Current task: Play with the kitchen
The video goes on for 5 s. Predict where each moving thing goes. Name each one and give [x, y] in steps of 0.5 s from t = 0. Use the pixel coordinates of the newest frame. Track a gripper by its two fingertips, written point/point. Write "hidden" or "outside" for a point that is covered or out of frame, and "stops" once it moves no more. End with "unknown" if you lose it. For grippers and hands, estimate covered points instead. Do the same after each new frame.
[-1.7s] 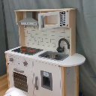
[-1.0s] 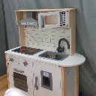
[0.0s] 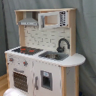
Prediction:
white two-finger robot gripper: outside outside outside outside outside outside outside [6, 18]/[8, 32] [11, 16]/[14, 31] [17, 16]/[20, 31] [21, 16]/[24, 30]

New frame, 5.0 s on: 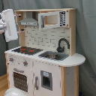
white two-finger robot gripper: [21, 16]/[24, 30] [26, 14]/[28, 28] [28, 15]/[31, 27] [30, 16]/[32, 25] [32, 17]/[33, 24] [38, 18]/[38, 19] [44, 19]/[45, 21] [50, 21]/[51, 23] [54, 22]/[54, 24] [52, 21]/[53, 23] [49, 21]/[49, 22]

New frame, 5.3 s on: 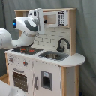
white toy microwave door: [52, 19] [51, 19] [52, 19] [52, 18] [53, 18] [53, 18] [54, 18] stops
white two-finger robot gripper: [47, 21]/[47, 22] [42, 19]/[43, 21] [41, 19]/[41, 20] [41, 18]/[41, 20] [42, 18]/[42, 19] [43, 17]/[43, 19] [43, 16]/[44, 18] [43, 15]/[44, 18] [43, 14]/[44, 19] [40, 13]/[42, 21] [37, 14]/[41, 23]

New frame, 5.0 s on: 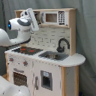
white two-finger robot gripper: [37, 14]/[41, 23] [33, 15]/[37, 25] [26, 18]/[31, 27] [19, 21]/[25, 29] [15, 28]/[22, 36] [11, 35]/[18, 42] [9, 41]/[16, 48] [6, 46]/[13, 53] [3, 51]/[11, 58] [4, 54]/[11, 62] [6, 57]/[13, 66]

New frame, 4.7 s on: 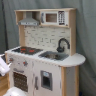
white two-finger robot gripper: [5, 55]/[11, 63] [7, 58]/[14, 67] [8, 61]/[15, 71] [9, 64]/[15, 74] [11, 65]/[16, 75] [12, 65]/[17, 75] [14, 67]/[17, 77] [16, 69]/[18, 79] [18, 70]/[18, 79] [19, 70]/[19, 79] [21, 69]/[20, 77]

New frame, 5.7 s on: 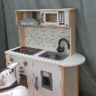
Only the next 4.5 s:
white toy oven door: [21, 82] [20, 82] [18, 82] [16, 82] [13, 83] [11, 82] [10, 82] stops
white two-finger robot gripper: [23, 68]/[22, 74] [21, 71]/[21, 74] [18, 72]/[18, 74] [15, 73]/[16, 74] [12, 74]/[13, 75] [10, 74]/[10, 76] [9, 73]/[9, 76] [8, 71]/[8, 76] outside outside

